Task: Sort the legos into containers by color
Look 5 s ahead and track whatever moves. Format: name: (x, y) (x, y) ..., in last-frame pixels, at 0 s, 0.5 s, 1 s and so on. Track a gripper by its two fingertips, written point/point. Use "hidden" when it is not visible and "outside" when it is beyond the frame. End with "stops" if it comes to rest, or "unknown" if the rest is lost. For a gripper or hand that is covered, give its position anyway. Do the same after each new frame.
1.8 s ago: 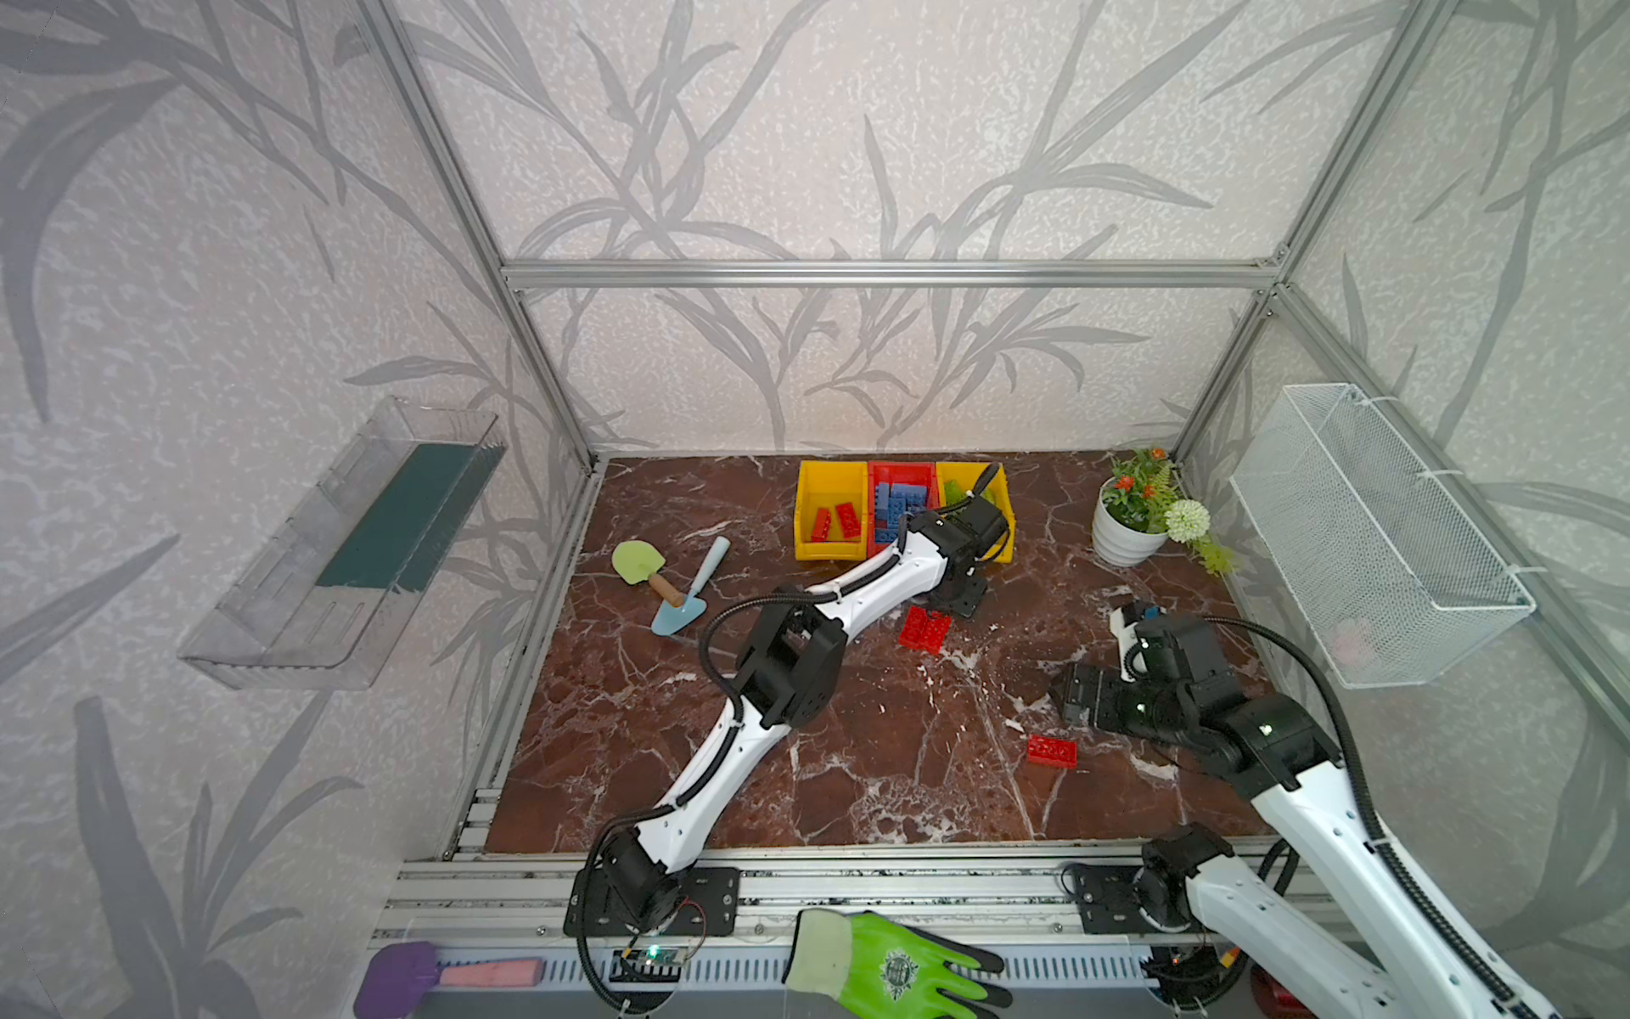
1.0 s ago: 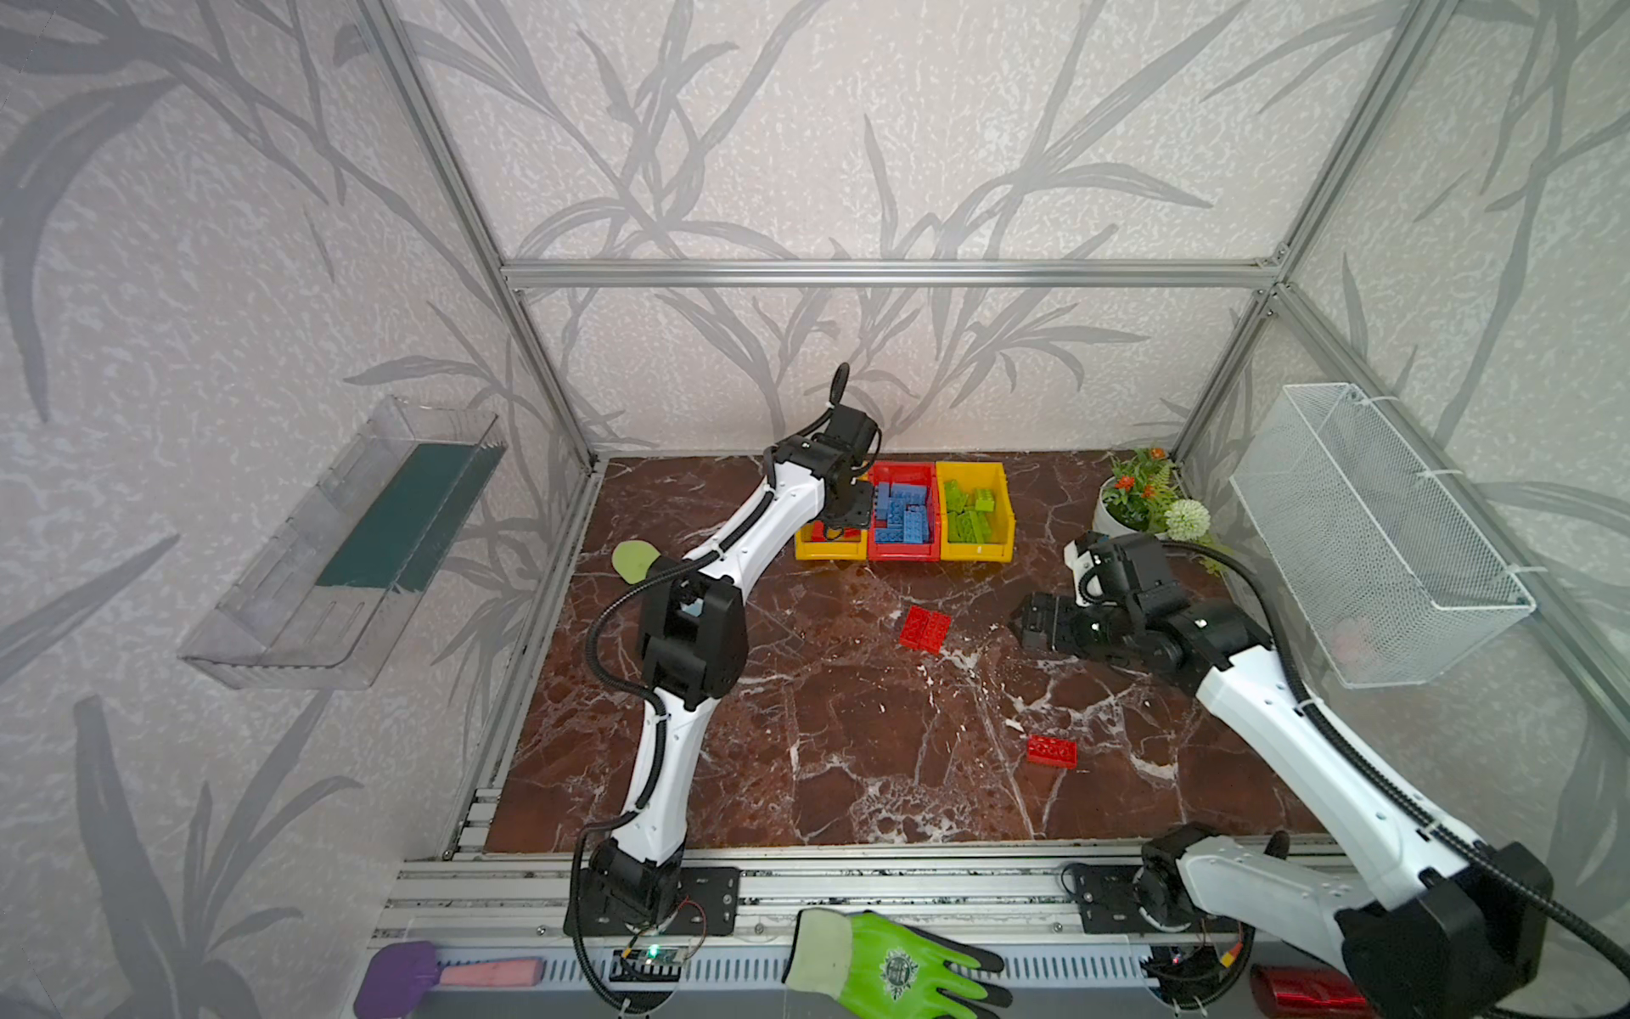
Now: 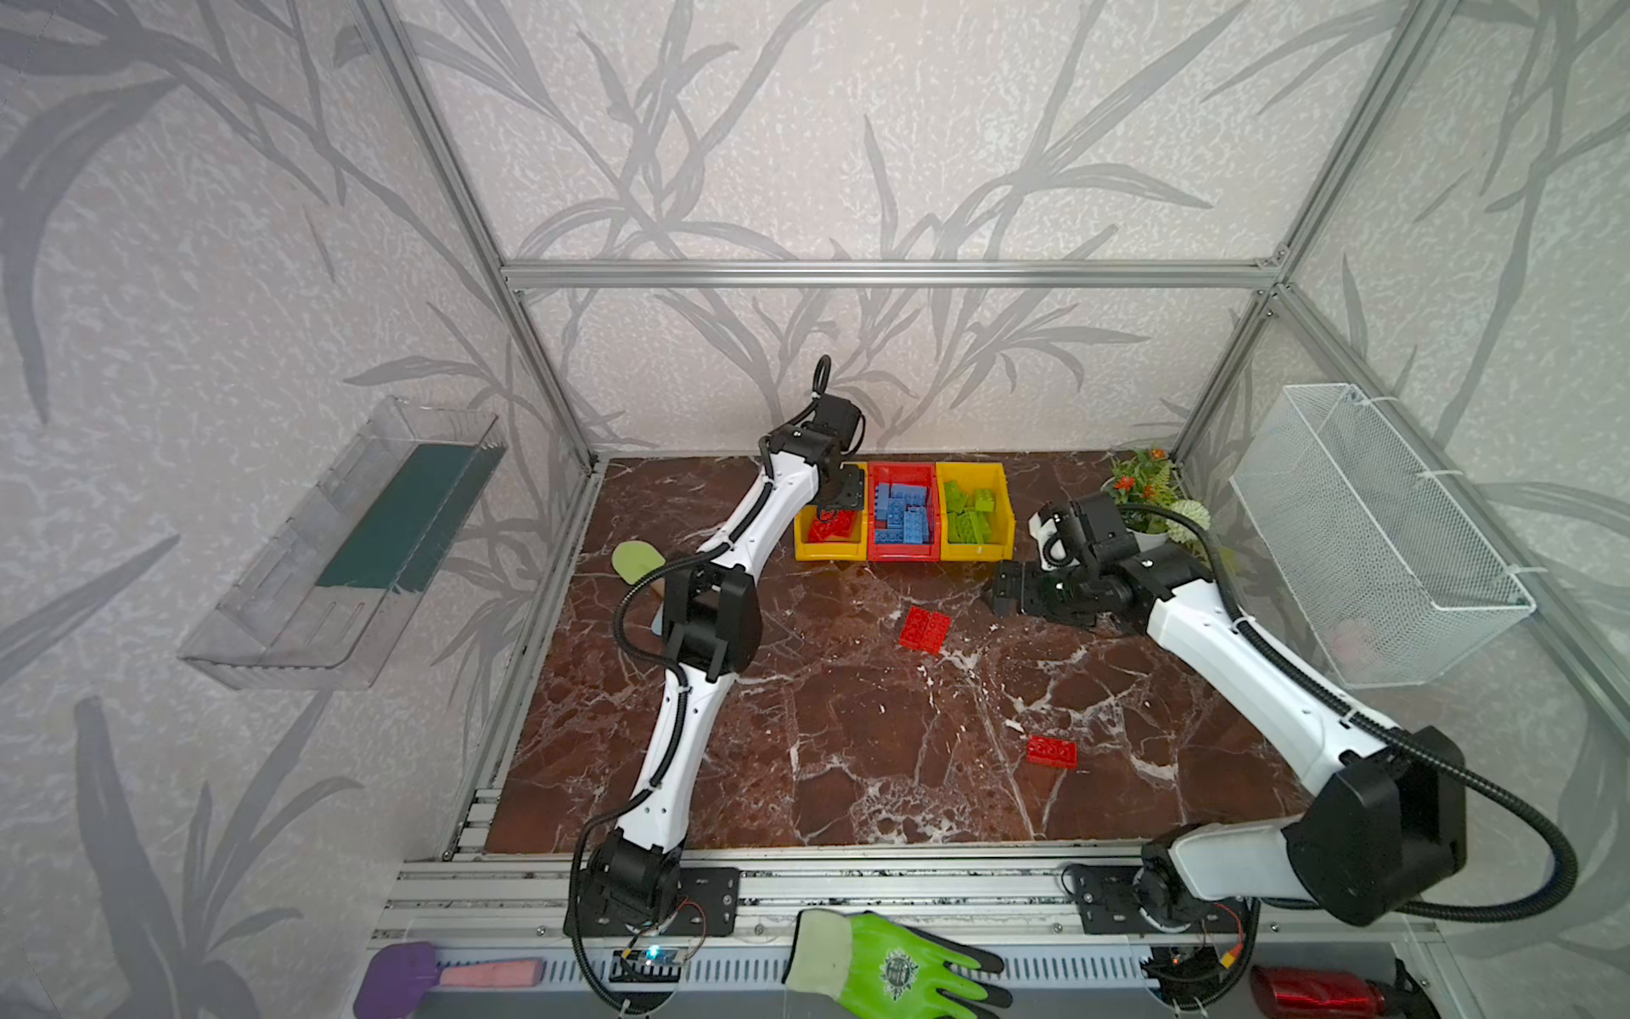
red lego brick: (914, 627) (914, 627) hidden hidden hidden hidden hidden (899, 614) (872, 572) (838, 520) (836, 517)
robot's left gripper: (814, 499)/(855, 500) (820, 537)/(865, 539) (870, 620)/(911, 631) (875, 641)/(913, 654) (882, 636)/(919, 649) (892, 621)/(929, 633) (889, 608)/(925, 614) (894, 600)/(923, 603) (884, 607)/(899, 610) (832, 497)/(848, 497) (821, 500)/(842, 499)
robot's right gripper: (982, 596)/(1038, 605) (998, 627)/(1057, 634) (1012, 673)/(1071, 679) (1024, 687)/(1084, 693) (1024, 687)/(1084, 694) (1025, 686)/(1086, 692) (1027, 688)/(1089, 693) (1027, 690)/(1090, 694) (1020, 679)/(1082, 679) (987, 636)/(1046, 635) (974, 609)/(1032, 609)

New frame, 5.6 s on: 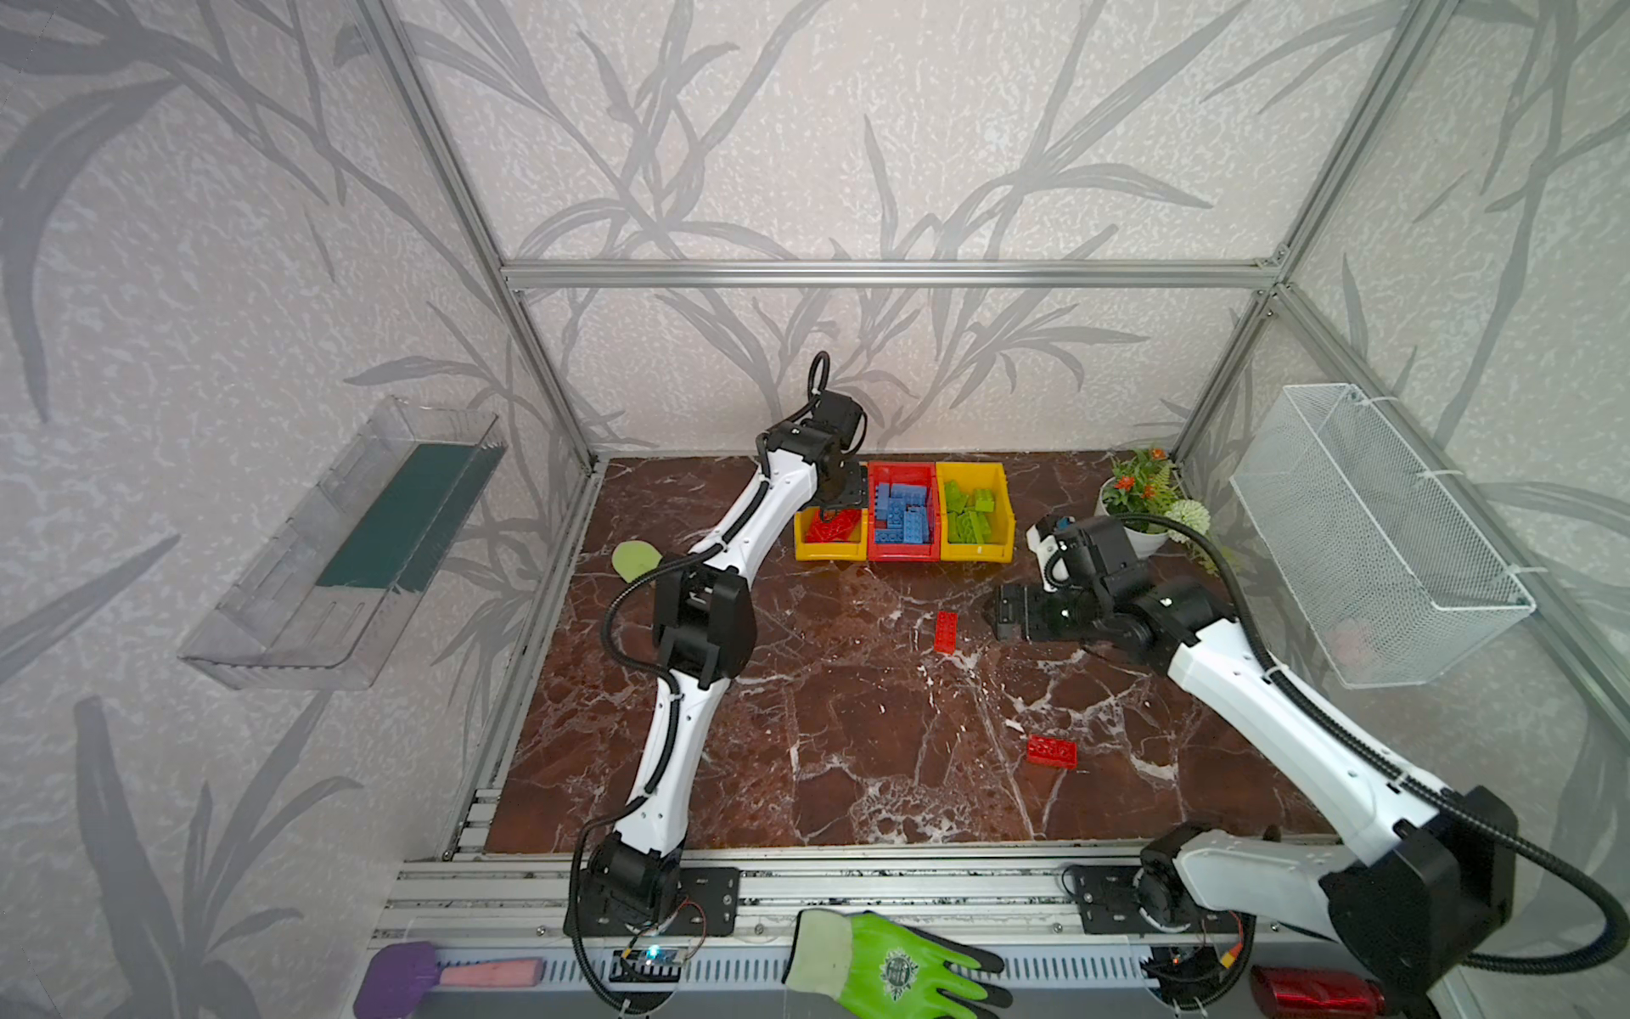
red lego brick: (945, 629) hidden hidden hidden hidden hidden (840, 515) stops
robot's left gripper: (816, 501)/(860, 498) (889, 587)/(936, 596) (924, 632)/(966, 644) (938, 633)/(957, 639) (917, 611)/(933, 616) (850, 497)/(868, 498) (824, 497)/(840, 496) (818, 496)/(858, 493) (871, 531)/(917, 536) (870, 659)/(920, 673) (820, 645)/(874, 651)
robot's right gripper: (984, 613)/(1043, 612) (1015, 656)/(1075, 657) (1041, 685)/(1102, 688) (1041, 688)/(1103, 691) (1026, 667)/(1088, 670) (997, 621)/(1057, 623) (979, 598)/(1038, 598) (978, 600)/(1038, 600) (1047, 615)/(1113, 624) (1056, 690)/(1121, 710) (1024, 744)/(1090, 761)

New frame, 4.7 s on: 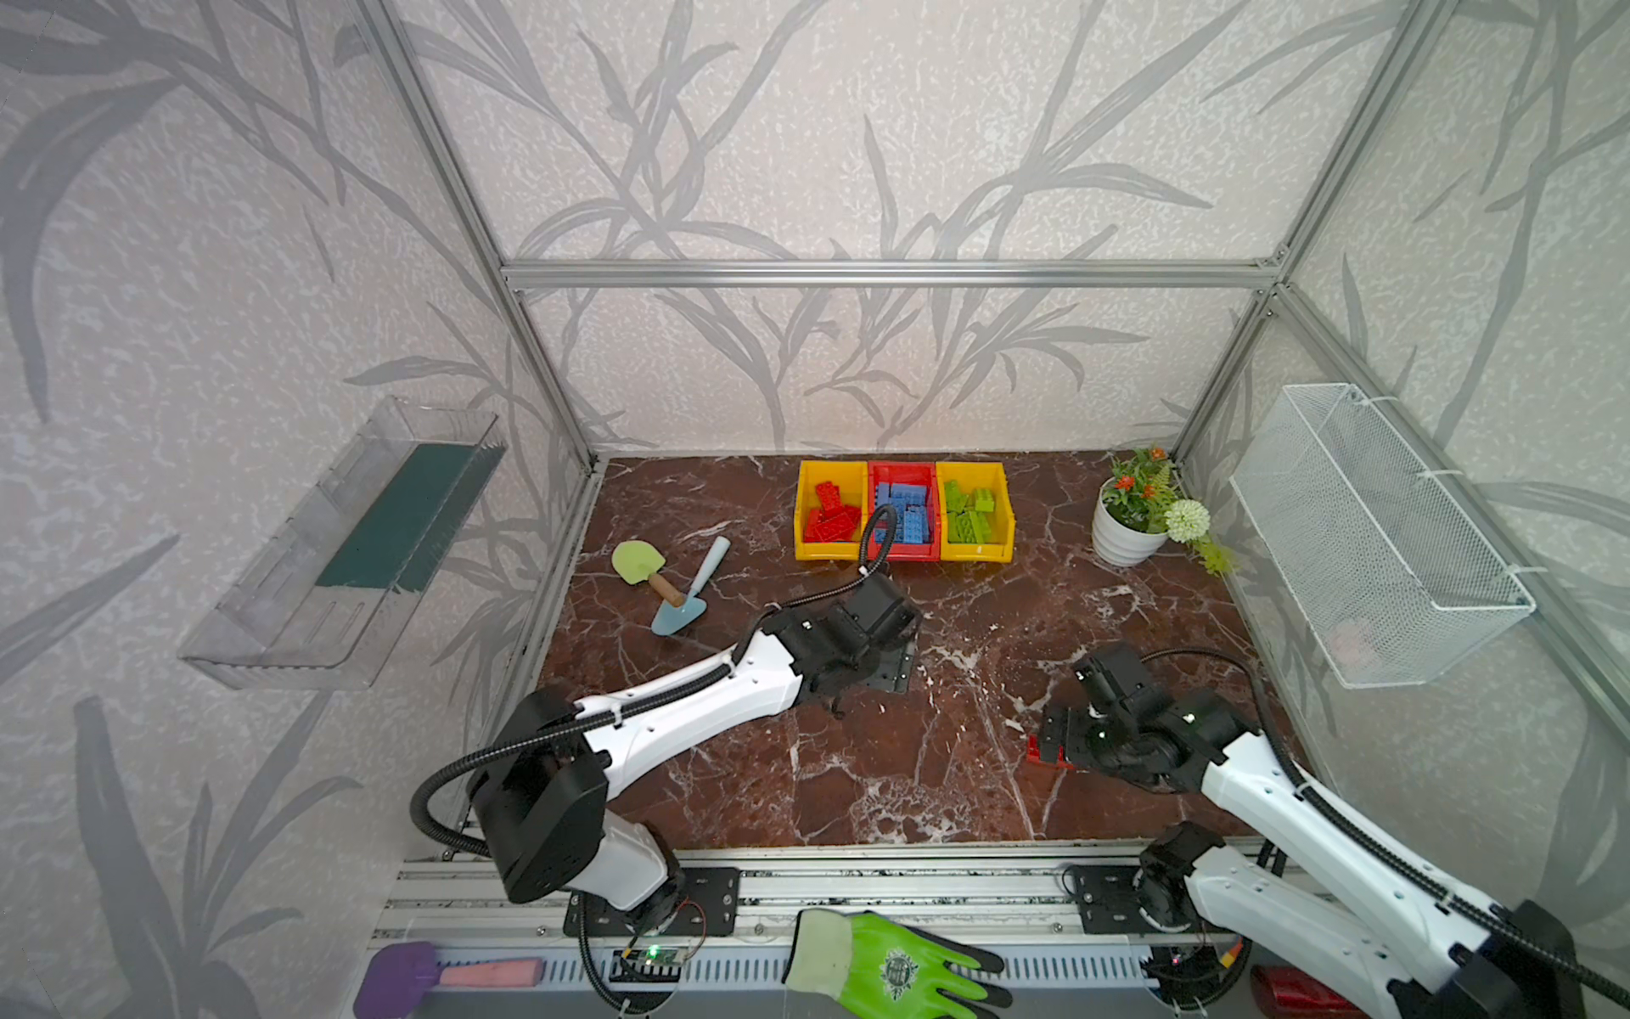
red lego brick: (1052, 749) (1049, 750) (1042, 749) (1008, 720) (928, 664) (870, 631) (866, 637) hidden (857, 636) (852, 634) (845, 596)
robot's left gripper: (852, 648)/(905, 660) (793, 639)/(848, 639) (767, 639)/(821, 632) (759, 640)/(811, 630) (754, 642)/(806, 630) (738, 651)/(791, 636) (784, 637)/(837, 631) (846, 623)/(887, 638) (860, 617)/(894, 639) (865, 632)/(875, 639) (849, 581)/(862, 588)
robot's right gripper: (1040, 738)/(1105, 755) (1022, 747)/(1085, 763) (1013, 738)/(1059, 746) (989, 717)/(1030, 721) (887, 638)/(924, 638) (840, 627)/(884, 624) (902, 618)/(956, 618) (984, 660)/(1037, 669) (999, 648)/(1050, 657) stops

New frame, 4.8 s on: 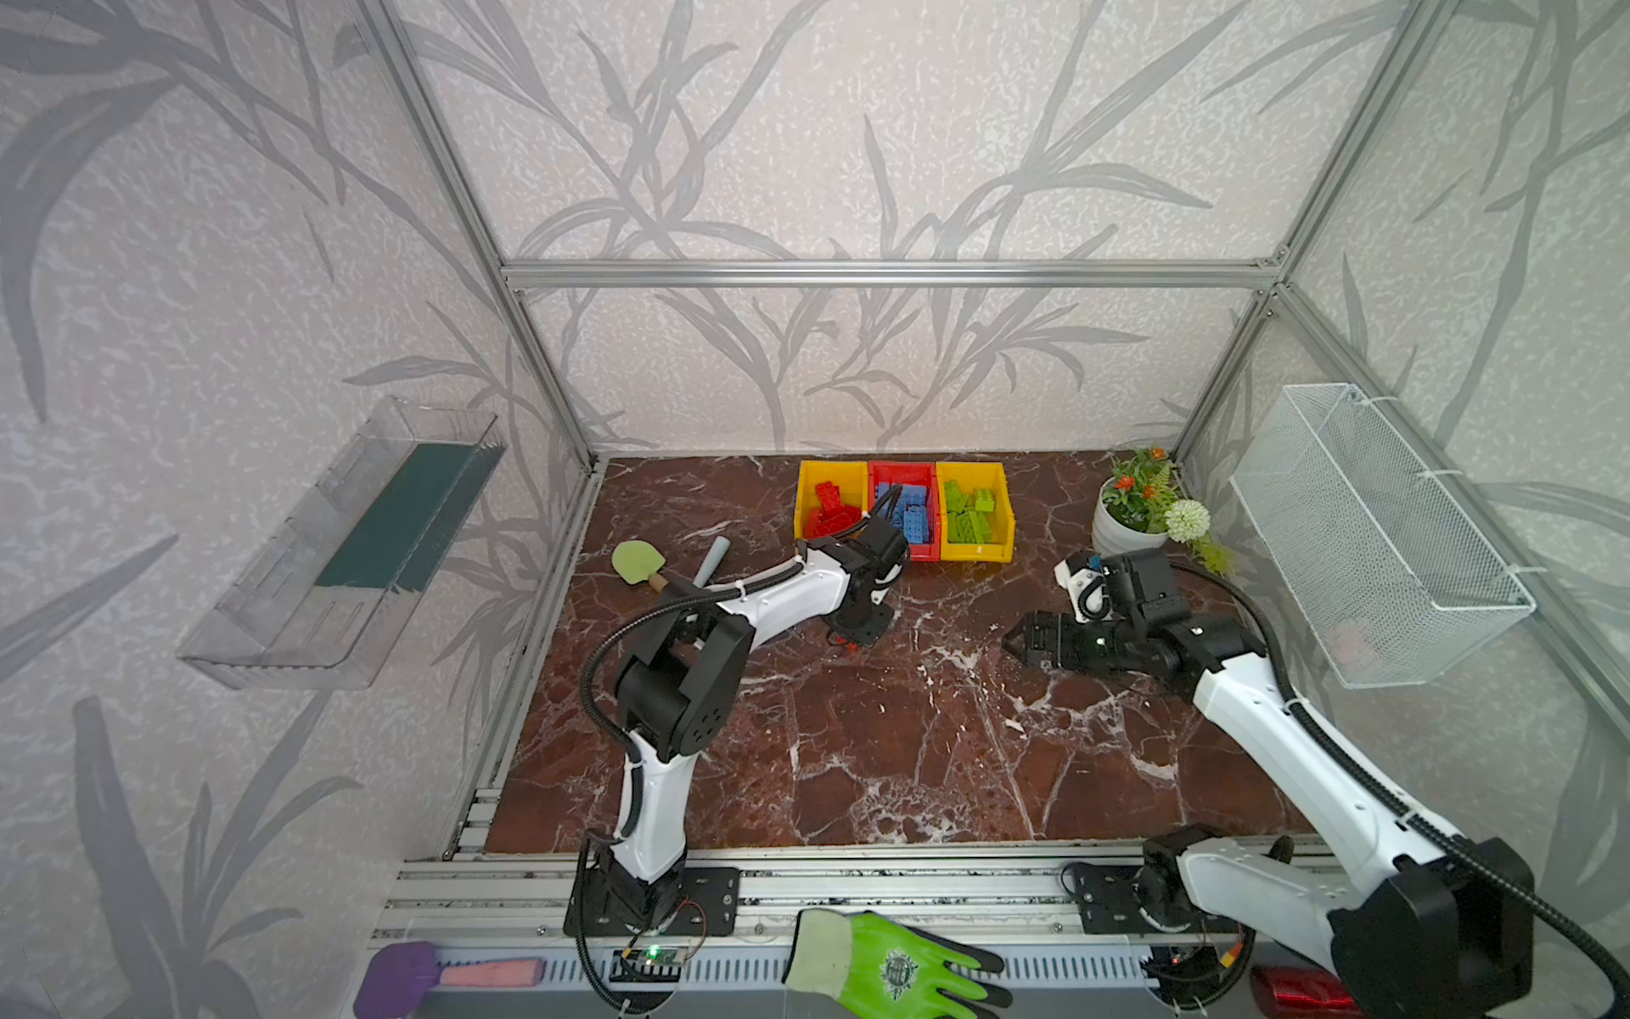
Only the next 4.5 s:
red lego brick: (851, 634) (833, 520) (823, 507) stops
robot's left gripper: (854, 624)/(865, 631) (832, 494)/(846, 499) (812, 478)/(859, 493) (763, 467)/(824, 474) (669, 603)/(734, 601) (618, 604)/(681, 588) (629, 607)/(689, 592) stops
robot's right gripper: (1005, 643)/(1056, 653) (1009, 629)/(1060, 639) (1014, 616)/(1067, 629) (1016, 614)/(1069, 627) (1041, 631)/(1098, 629) (1051, 617)/(1114, 611) (1045, 606)/(1103, 599) (1042, 594)/(1100, 585) stops

